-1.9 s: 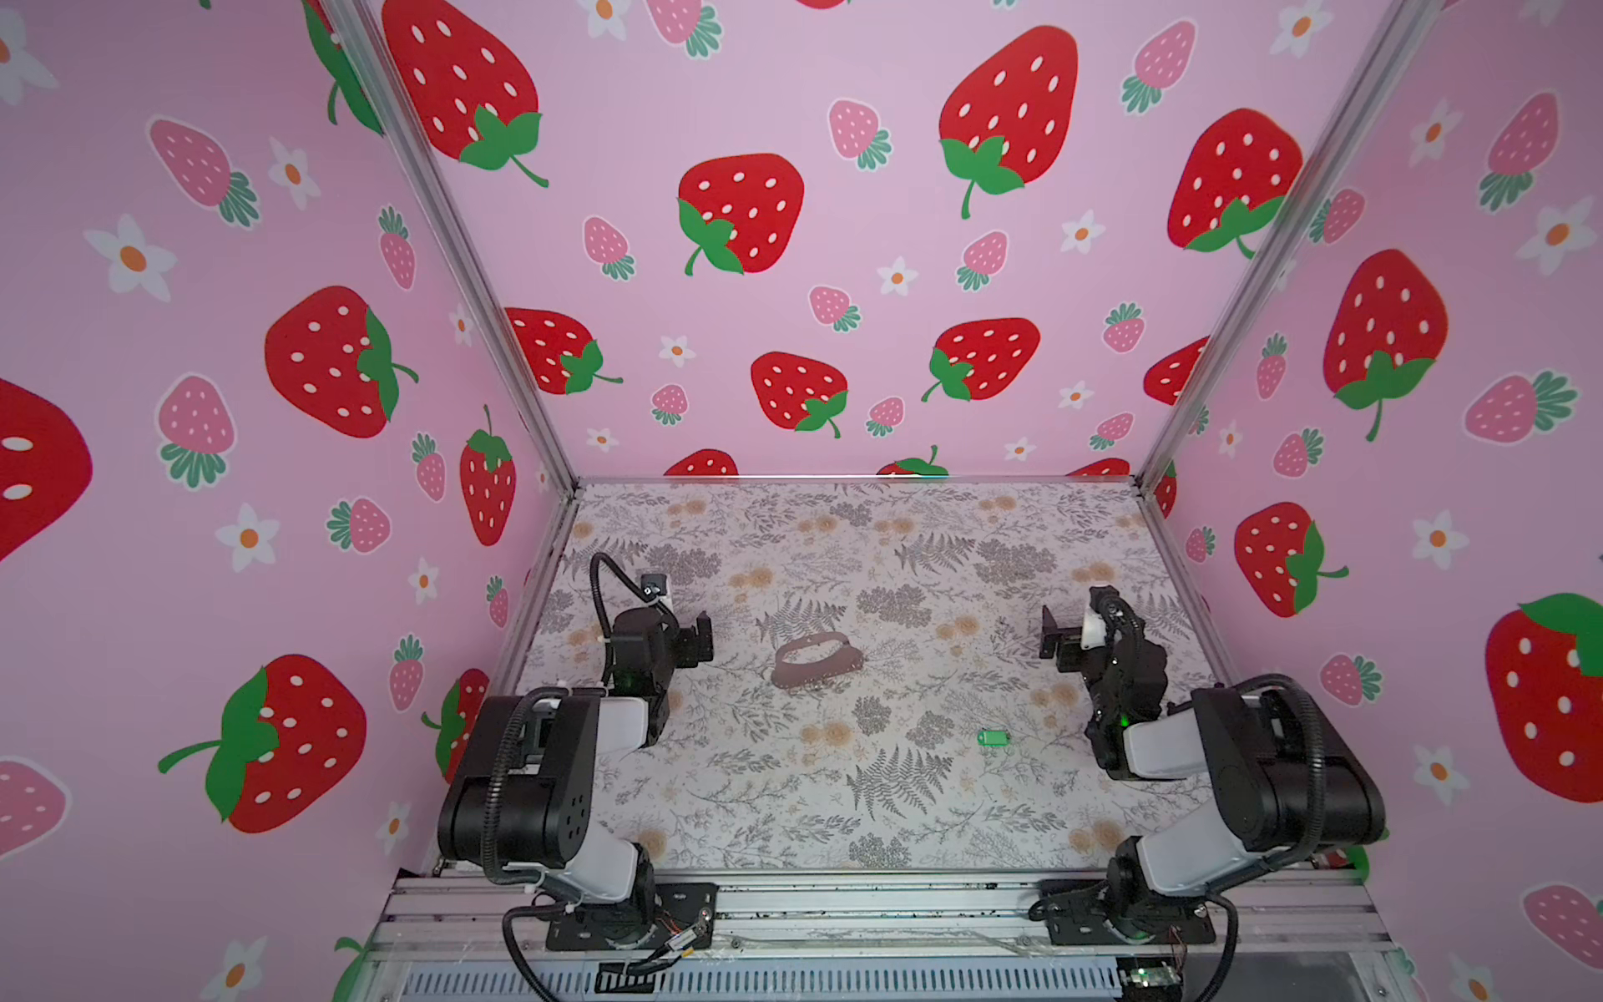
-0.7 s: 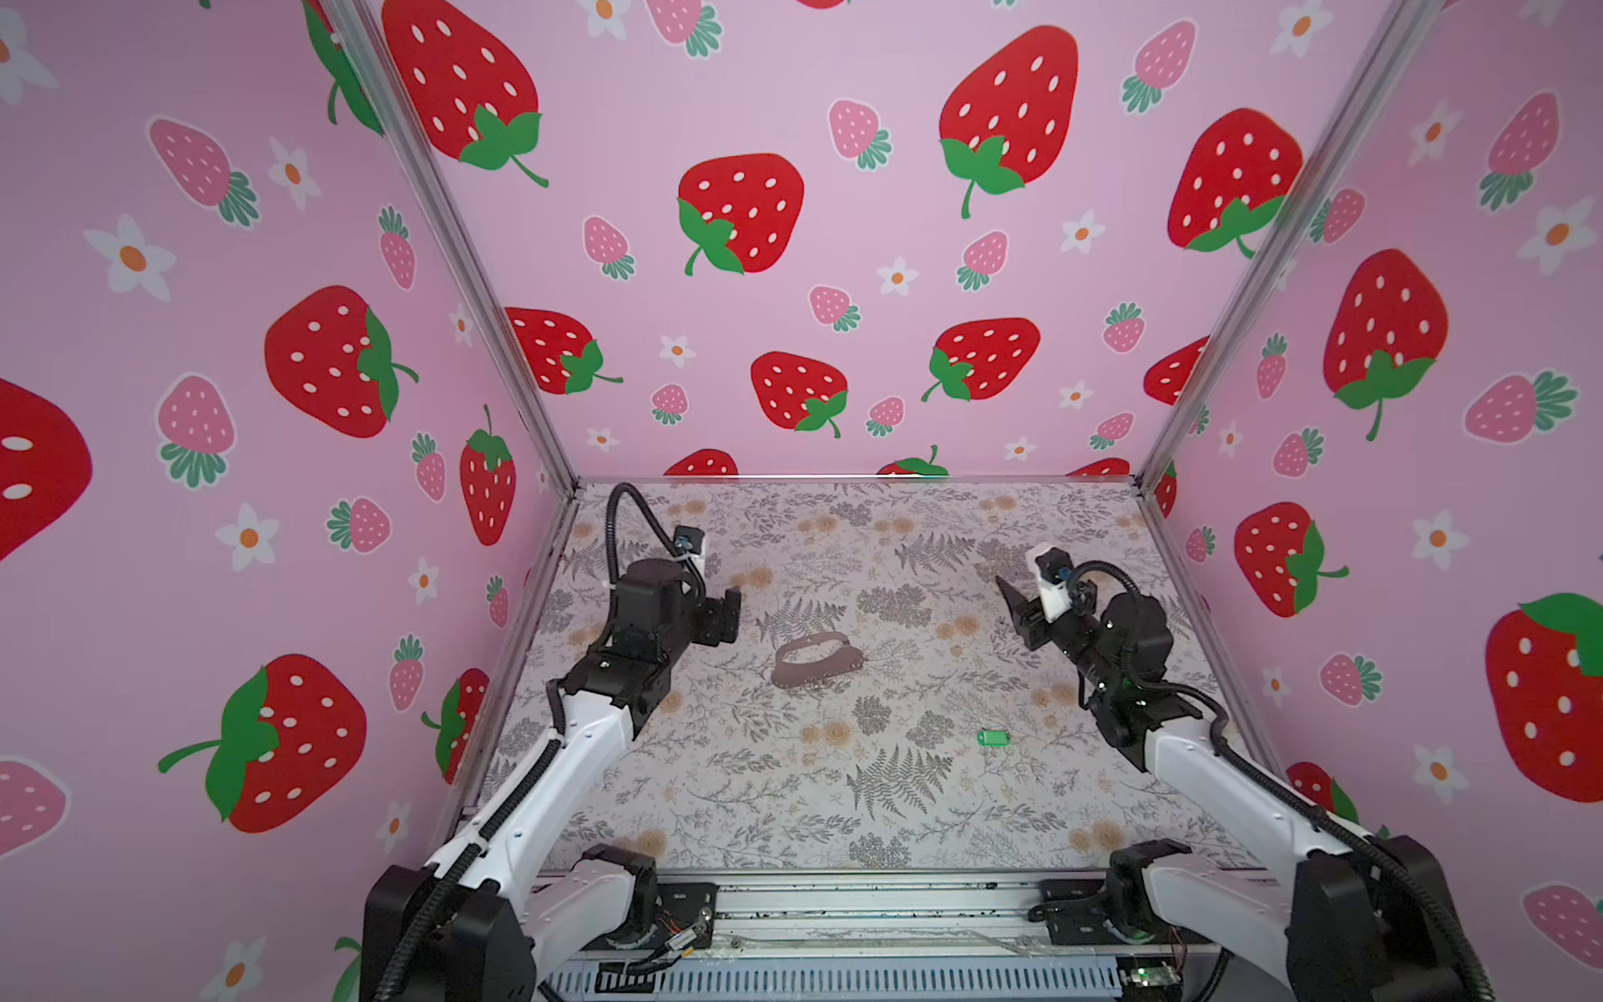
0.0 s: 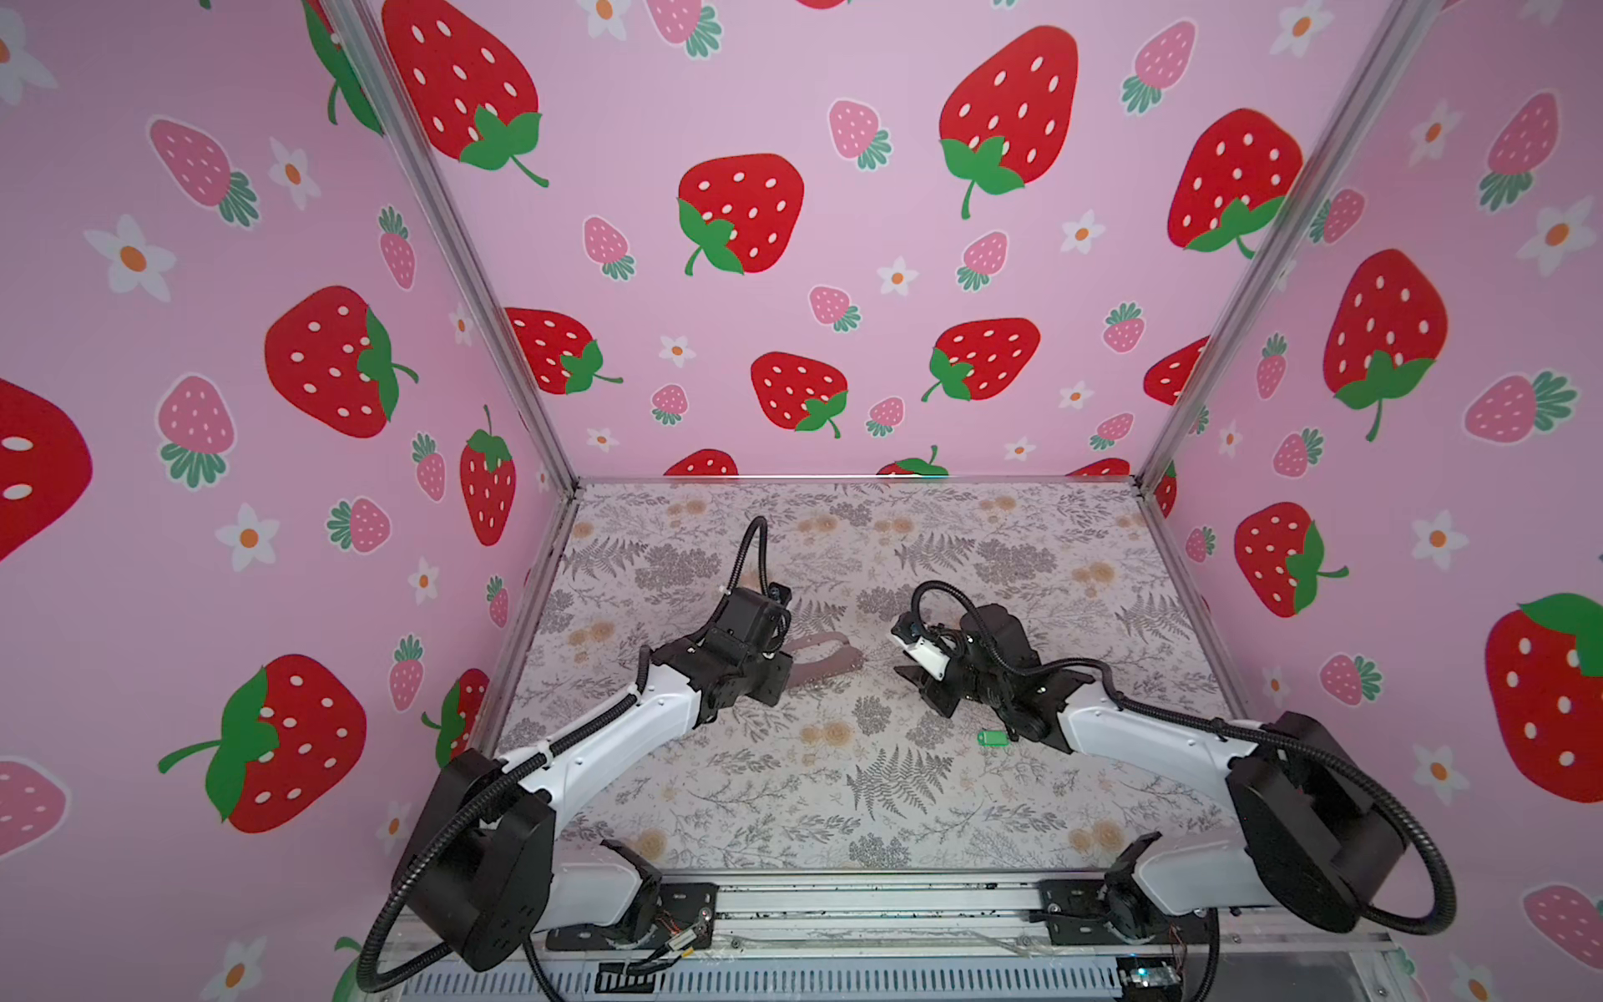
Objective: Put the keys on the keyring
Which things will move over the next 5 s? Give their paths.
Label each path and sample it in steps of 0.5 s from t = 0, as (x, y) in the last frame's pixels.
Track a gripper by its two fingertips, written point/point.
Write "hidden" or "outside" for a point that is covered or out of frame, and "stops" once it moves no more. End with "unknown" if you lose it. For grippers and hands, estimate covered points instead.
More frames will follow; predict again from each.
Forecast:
metal keyring plate with rings: (817, 659) (817, 659) (817, 659) (817, 659) (817, 659) (817, 659) (817, 659) (827, 659) (849, 674) (867, 696) (866, 696)
robot's left gripper: (755, 654)/(781, 665) (748, 665)/(765, 669) (780, 680)/(797, 687) (785, 684)/(800, 692) (787, 684)/(800, 691) (791, 683)/(800, 688) (791, 687)/(798, 690) (799, 677)/(801, 678) (828, 664)/(829, 664) (847, 678)/(847, 679) (860, 668)/(860, 668)
robot's right gripper: (897, 669)/(906, 655) (892, 679)/(898, 668) (893, 682)/(898, 672) (896, 683)/(902, 672) (899, 684)/(904, 674) (900, 683)/(904, 675) (900, 682)/(904, 676) (899, 675)/(903, 669) (913, 635)/(918, 625) (899, 673)/(901, 662) (886, 681)/(887, 669)

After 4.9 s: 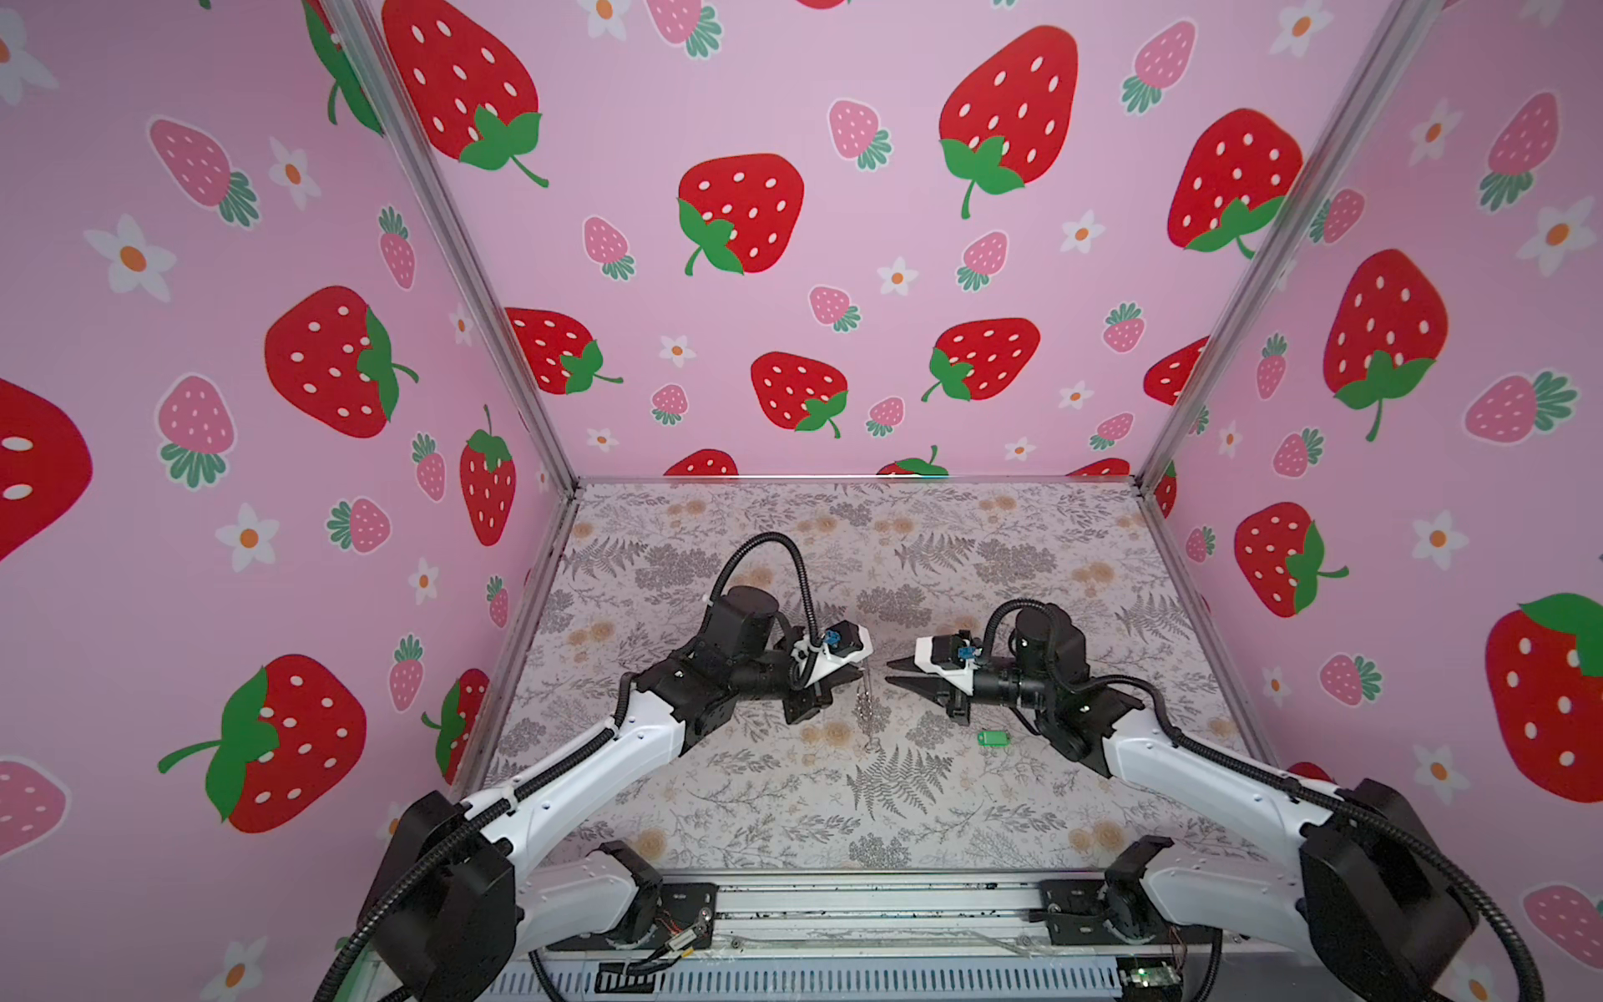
robot's left gripper: (858, 670)/(858, 670) (865, 668)/(865, 669) (870, 674)/(870, 674) (870, 674)/(870, 675) (850, 653)/(854, 676) (861, 648)/(864, 663) (873, 653)/(875, 667) (875, 659)/(876, 659) (873, 645)/(873, 645) (892, 642)/(892, 642) (894, 642)/(894, 643)
robot's right gripper: (886, 679)/(888, 666) (880, 677)/(881, 667) (877, 676)/(878, 667) (876, 675)/(876, 675) (878, 662)/(878, 662) (879, 668)/(879, 668) (879, 668)/(879, 668) (879, 666)/(879, 666) (902, 672)/(906, 651) (898, 657)/(902, 641) (898, 648)/(900, 641)

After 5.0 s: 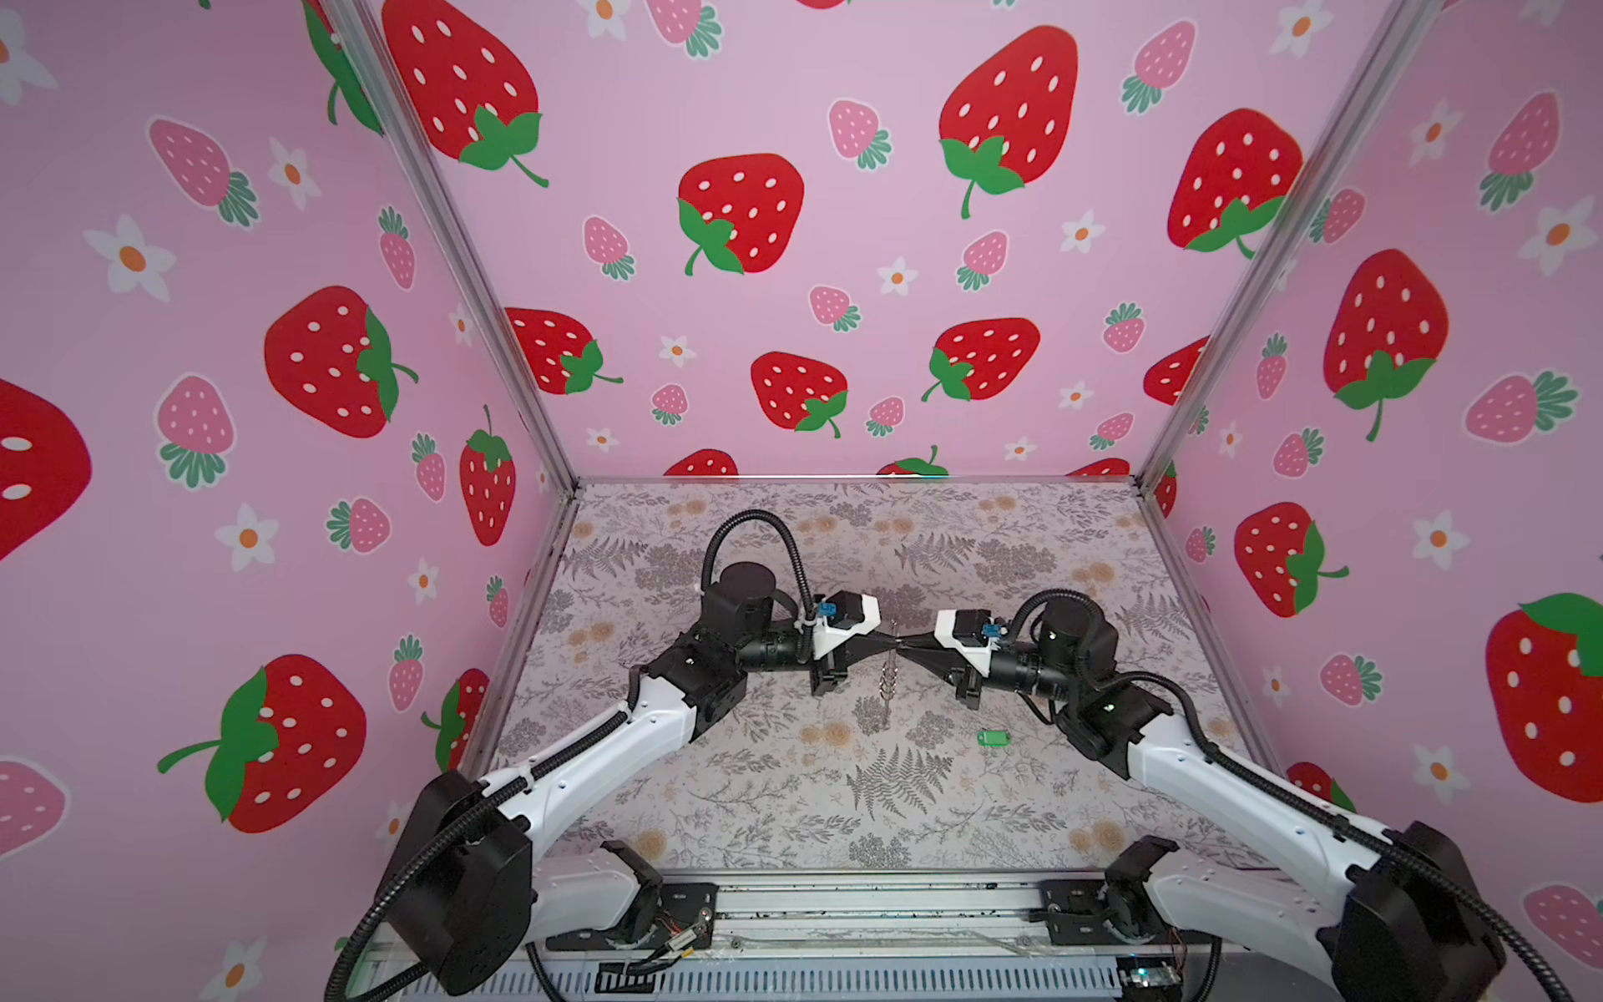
robot's right gripper: (898, 649)/(900, 640) (900, 647)/(900, 647) (904, 648)/(904, 648) (905, 649)/(905, 649) (906, 651)/(906, 651) (906, 650)/(906, 650) (906, 650)/(906, 650) (903, 643)/(903, 643) (906, 645)/(913, 623) (949, 628)/(970, 616) (994, 711)/(1016, 712)

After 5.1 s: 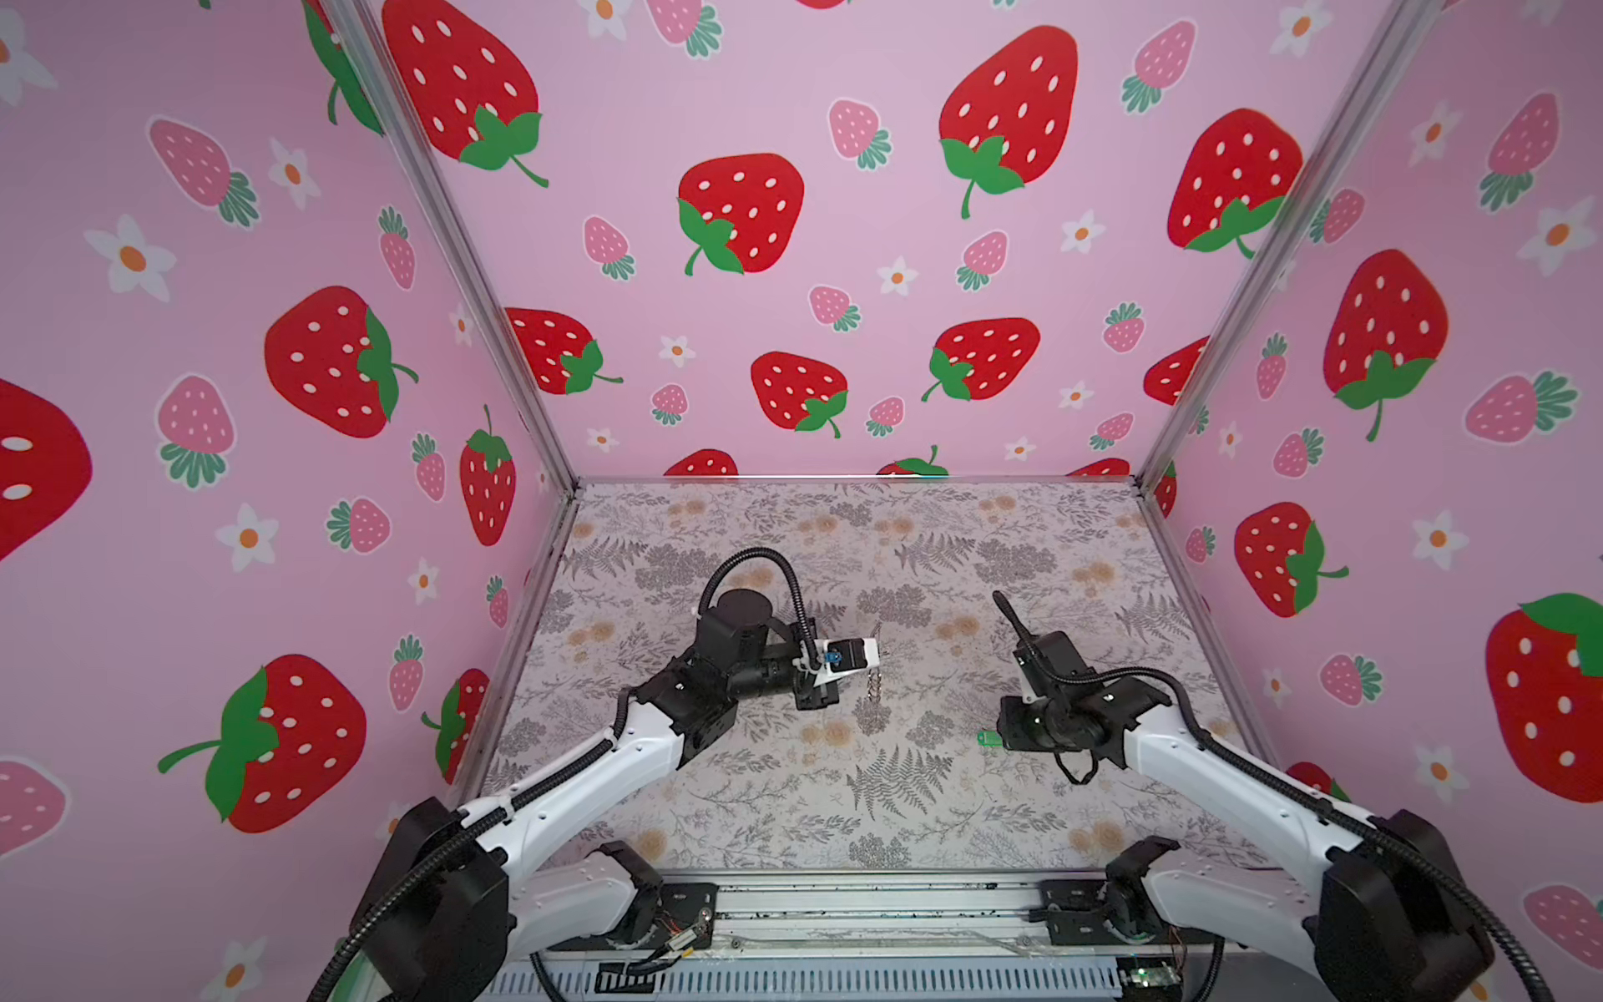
key with green tag: (997, 736) (997, 736) (997, 736) (997, 736) (994, 736) (972, 666) (954, 659) (930, 668) (919, 673) stops
robot's right gripper: (1000, 727)/(1021, 728) (1007, 730)/(1020, 731) (1007, 731)/(1018, 731) (1008, 734)/(1015, 734) (1008, 732)/(1008, 732) (978, 652)/(978, 652) (961, 650)/(961, 650) (930, 661)/(930, 661) (923, 669)/(923, 669) stops

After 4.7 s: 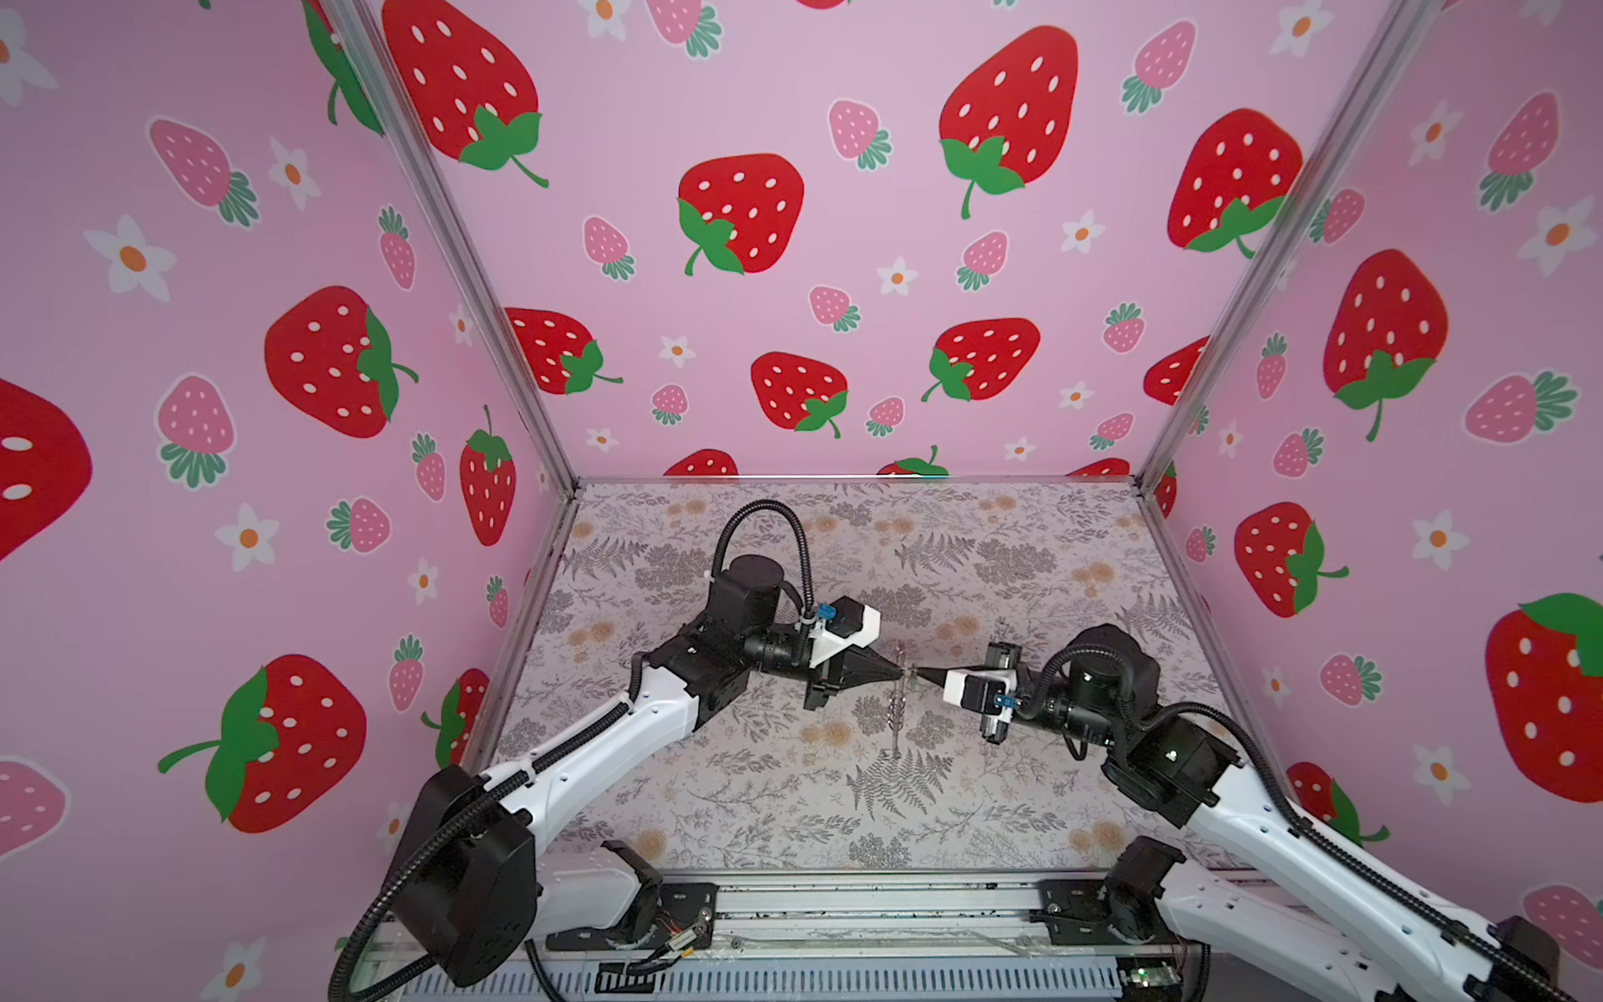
metal keyring plate with rings: (897, 704) (897, 704) (897, 699) (897, 696) (901, 696) (906, 683) stops
robot's left gripper: (896, 671)/(896, 672) (896, 669)/(896, 670) (897, 667)/(897, 667) (898, 666)/(898, 666) (899, 666)/(899, 666) (904, 651)/(904, 651) (899, 640)/(899, 641) (898, 646)/(898, 646) (899, 648)/(899, 648) (900, 648)/(900, 649) (896, 626)/(897, 651)
robot's right gripper: (919, 672)/(919, 672) (918, 675)/(918, 675) (920, 673)/(920, 673) (928, 665)/(928, 665) (928, 664)/(928, 664) (921, 668)/(925, 656) (922, 652)/(930, 636) (913, 647)/(917, 635) stops

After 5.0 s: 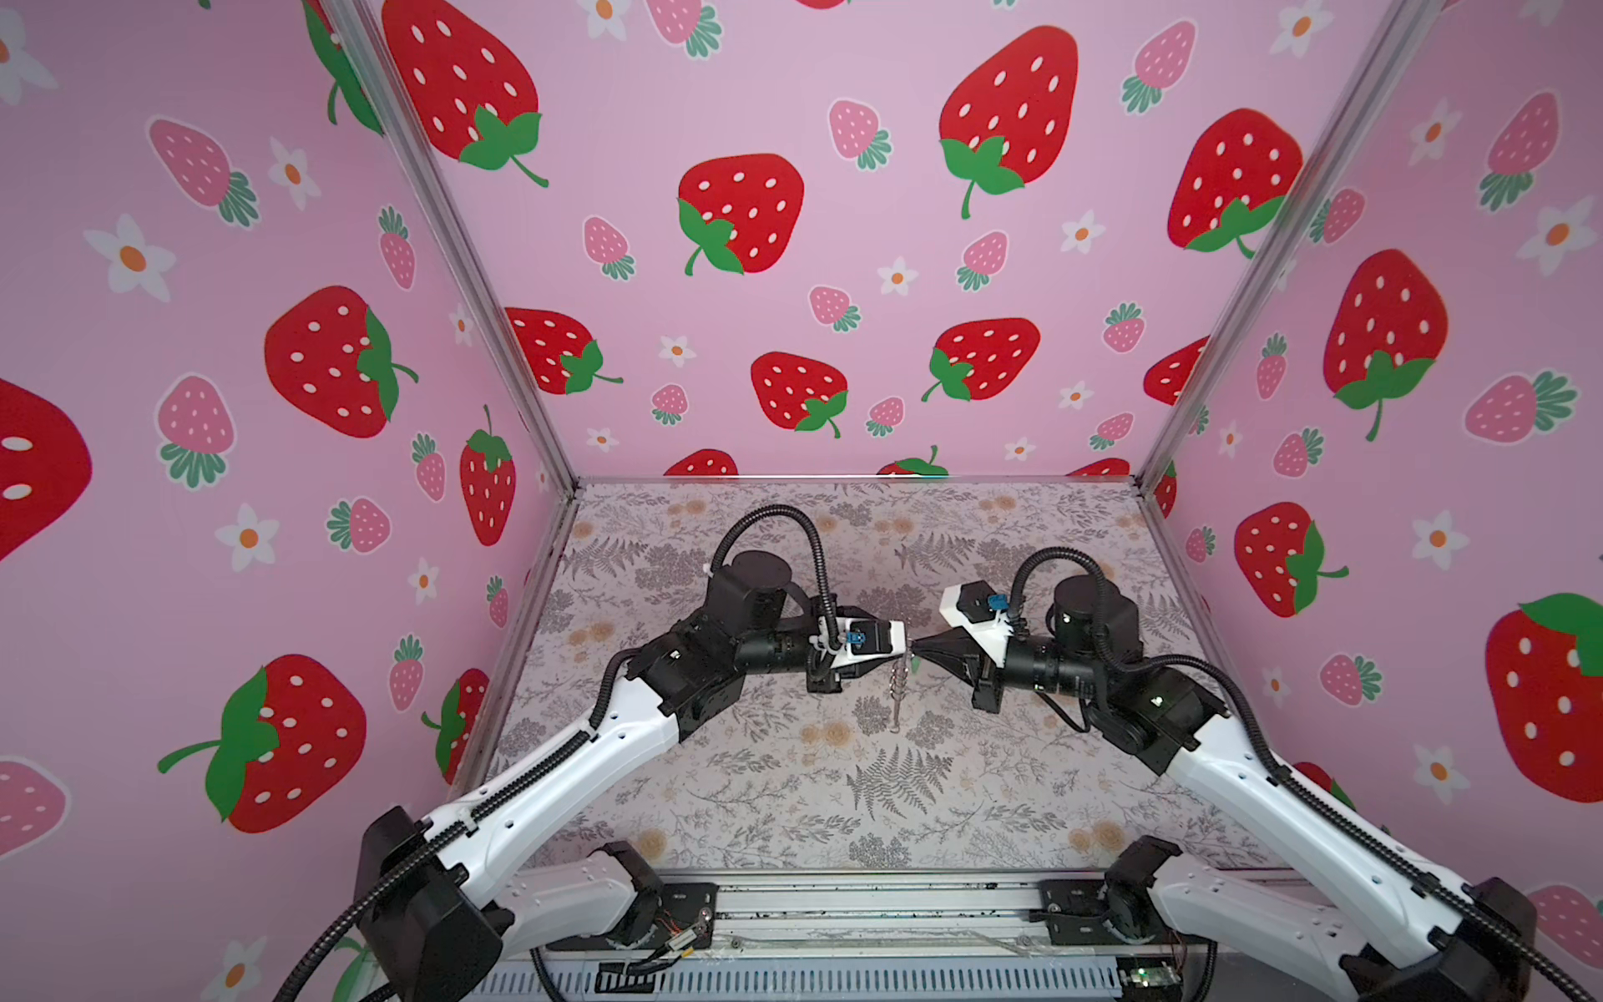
metal keyring plate with rings: (897, 679) (894, 679) (892, 679) (892, 675) (885, 641) (894, 634) (894, 636) (899, 644) (902, 655) stops
key with green tag: (909, 661) hidden hidden (907, 654) (892, 628) (902, 619) (904, 621) (906, 624) (911, 629) hidden hidden
robot's left gripper: (896, 626)/(897, 651) (900, 633)/(900, 648) (906, 634)/(906, 641) (906, 637)/(906, 637) (890, 604)/(890, 604) (895, 597)/(895, 597) (900, 603)/(900, 604) (900, 605)/(900, 605) (897, 598)/(901, 621) stops
robot's right gripper: (913, 647)/(913, 647) (912, 653)/(912, 653) (911, 652)/(911, 652) (914, 650)/(917, 639) (921, 642)/(933, 617) (914, 615)/(922, 598) (909, 608)/(914, 598) (910, 607)/(910, 606) (911, 614)/(911, 614) (911, 622)/(911, 622) (909, 632)/(909, 632)

